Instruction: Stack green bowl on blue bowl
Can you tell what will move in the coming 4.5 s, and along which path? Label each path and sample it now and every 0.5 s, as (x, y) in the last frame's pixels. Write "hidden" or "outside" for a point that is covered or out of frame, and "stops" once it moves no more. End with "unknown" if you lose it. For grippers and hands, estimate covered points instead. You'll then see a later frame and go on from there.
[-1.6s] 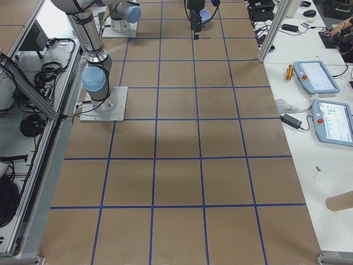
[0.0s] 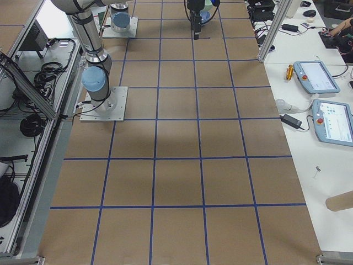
green bowl: (206, 5) (206, 8) (205, 12) stops

